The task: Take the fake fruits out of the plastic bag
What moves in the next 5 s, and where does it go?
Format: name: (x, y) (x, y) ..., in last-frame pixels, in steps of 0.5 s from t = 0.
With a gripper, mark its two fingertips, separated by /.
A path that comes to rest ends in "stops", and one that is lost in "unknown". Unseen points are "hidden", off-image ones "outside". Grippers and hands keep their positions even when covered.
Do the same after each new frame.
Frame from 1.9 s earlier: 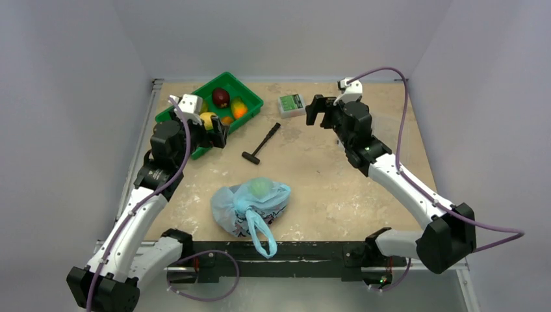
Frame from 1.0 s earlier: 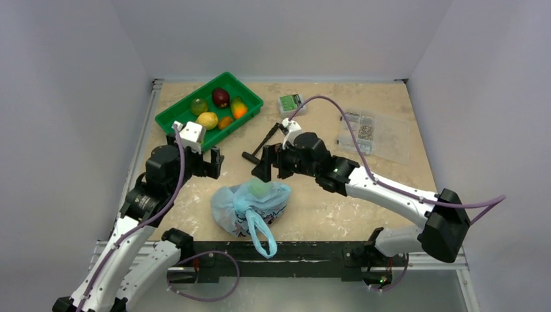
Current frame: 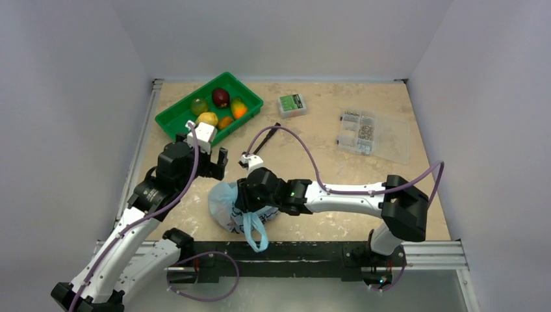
light blue printed plastic bag: (244, 208) (246, 194) (248, 184) (248, 184) (248, 184) (248, 184) (242, 179) (237, 179) (235, 185) (233, 187) (223, 184)
robot's left gripper: (199, 148)/(226, 159) (202, 150)/(229, 162) (218, 157)/(238, 170) (235, 169)/(238, 172) (235, 170)/(236, 171) (234, 169)/(235, 170) (219, 160)/(220, 160) (200, 151)/(216, 158) (215, 155)/(235, 169) (231, 165)/(238, 171) (203, 154)/(204, 154)
robot's right gripper: (237, 204)/(242, 201) (240, 184)/(242, 184) (247, 173)/(248, 173) (244, 175)/(247, 174) (238, 165)/(247, 162) (239, 165)/(240, 165) (262, 158)/(263, 158) (263, 166)/(264, 166) (252, 175)/(253, 175) stops

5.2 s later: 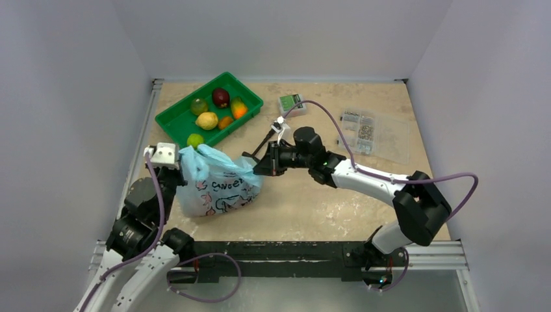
robot's left gripper: (178, 152)/(179, 153) (179, 152)/(181, 152) (180, 152)/(181, 152) (176, 152)/(177, 152) (155, 170)/(180, 166) (180, 179)/(201, 176) (185, 147)/(216, 153) (214, 142)/(219, 145) (215, 155)/(215, 156) (223, 171)/(224, 171) (186, 156)/(187, 156)
robot's right gripper: (252, 172)/(252, 171) (253, 164)/(261, 161) (230, 165)/(247, 148) (230, 159)/(237, 154) (238, 151)/(239, 150) (234, 161)/(234, 160) (233, 163)/(234, 162) (233, 164)/(234, 163) (222, 154)/(237, 142) (208, 149)/(227, 135) (219, 114)/(220, 114)

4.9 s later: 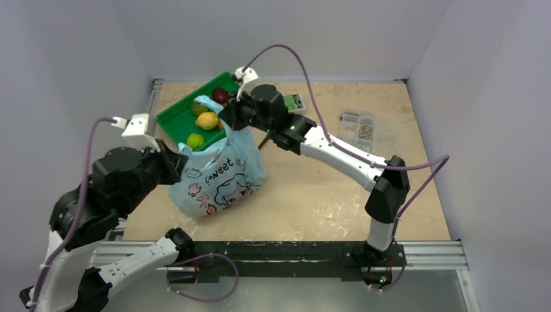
light blue printed plastic bag: (219, 172) (218, 178) (217, 183) (216, 184) (214, 184) (213, 184) (211, 182) (219, 180) (224, 181) stops
robot's left gripper: (187, 156)/(188, 156) (134, 177)/(135, 177) (167, 197)/(168, 197) (172, 194)/(172, 194) (173, 194)/(174, 194) (173, 194)/(174, 194) (176, 193)/(177, 192) (174, 194)/(174, 194) (159, 196)/(160, 196) (176, 189)/(193, 194) (167, 157)/(198, 158)
robot's right gripper: (218, 115)/(220, 115) (214, 104)/(214, 103) (232, 127)/(233, 126) (233, 132)/(261, 118) (217, 144)/(249, 130) (206, 155)/(233, 138) (222, 132)/(226, 130) (231, 124)/(232, 123) (229, 143)/(229, 143) (227, 135)/(228, 135) (249, 135)/(272, 130)

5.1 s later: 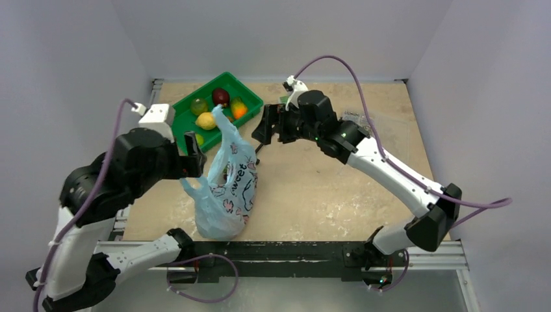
robot's left gripper: (173, 156)/(204, 157) (195, 164)/(221, 163) (204, 168)/(221, 169) (209, 171)/(224, 172) (211, 168)/(228, 169) (161, 173)/(189, 173) (173, 197)/(199, 191) (196, 174)/(197, 174) (185, 174)/(186, 174) (180, 195)/(186, 195) (173, 204)/(198, 208)
robot's right gripper: (252, 135)/(276, 131) (237, 172)/(260, 168) (215, 186)/(239, 183) (208, 179)/(232, 178) (213, 179)/(223, 179) (221, 174)/(221, 174) (223, 178)/(224, 178) (225, 184)/(225, 183) (230, 185)/(230, 184) (232, 183)/(233, 182) (231, 179)/(232, 178)

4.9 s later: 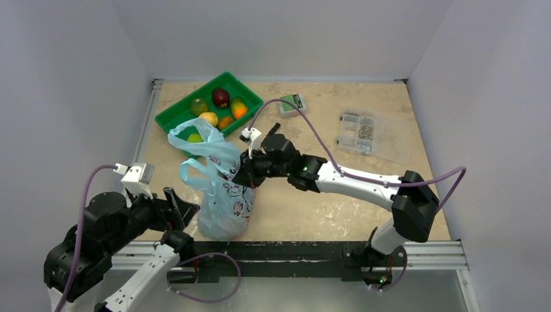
light blue printed plastic bag: (220, 183) (216, 180) (214, 179) (218, 182) (221, 184) (222, 179) (209, 164) (207, 171) (210, 177) (210, 177) (213, 180)
green fake fruit: (221, 173) (220, 169) (220, 166) hidden hidden (226, 172) (192, 153) (185, 155) (189, 162) stops
dark red fake grapes: hidden hidden hidden hidden hidden hidden (202, 159) (207, 167) (210, 175) stops
orange fake peach: hidden hidden hidden hidden hidden hidden (225, 178) (224, 183) (225, 187) hidden (226, 192)
dark fake plum: hidden hidden hidden hidden hidden hidden (201, 182) (203, 189) (204, 193) (204, 194) (208, 197)
robot's left gripper: (174, 202)/(199, 205) (151, 198)/(175, 202) (121, 181)/(157, 172) (130, 165)/(166, 155) (198, 177)/(220, 167) (224, 164)/(225, 163) (178, 148)/(179, 148) (185, 184)/(186, 184) (185, 181)/(185, 181) (188, 182)/(189, 181) (189, 185)/(189, 184)
robot's right gripper: (233, 181)/(234, 180) (228, 174)/(228, 174) (228, 171)/(229, 171) (235, 183)/(235, 182) (236, 180)/(237, 179) (237, 178)/(237, 177) (231, 139)/(232, 139) (249, 165)/(260, 158) (236, 172)/(256, 169) (204, 199)/(233, 196) (241, 196)/(242, 196)

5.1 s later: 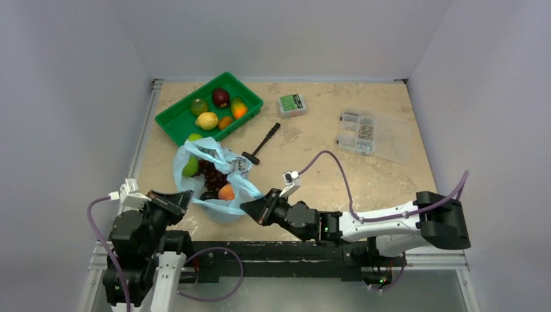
light blue printed plastic bag: (214, 180) (208, 192) (207, 196) (207, 197) (207, 193) (210, 191) (213, 196) (212, 196) (211, 195) (209, 192) (208, 191)
green fake fruit: (190, 166) (185, 180) (183, 184) hidden hidden (182, 188) (182, 198) (181, 199) (181, 198) (182, 197) (184, 195)
dark red fake grapes: (213, 178) (214, 187) (214, 189) (214, 191) (214, 187) (214, 187) (214, 191) (213, 188) (211, 187) (207, 186) (206, 185)
robot's left gripper: (189, 190)/(190, 190) (183, 213)/(189, 208) (163, 207)/(190, 207) (154, 218)/(181, 206) (187, 211)/(188, 210) (157, 172)/(157, 171) (154, 190)/(155, 190) (154, 192)/(155, 191) (151, 196)/(151, 196) (151, 198)/(152, 198) (156, 175)/(157, 174)
robot's right gripper: (242, 204)/(242, 204) (244, 221)/(245, 221) (248, 224)/(248, 224) (245, 221)/(245, 221) (245, 216)/(245, 216) (253, 213)/(254, 213) (256, 213)/(274, 202) (242, 189)/(252, 175) (209, 198)/(210, 197) (217, 177)/(218, 176) (215, 196)/(216, 195)

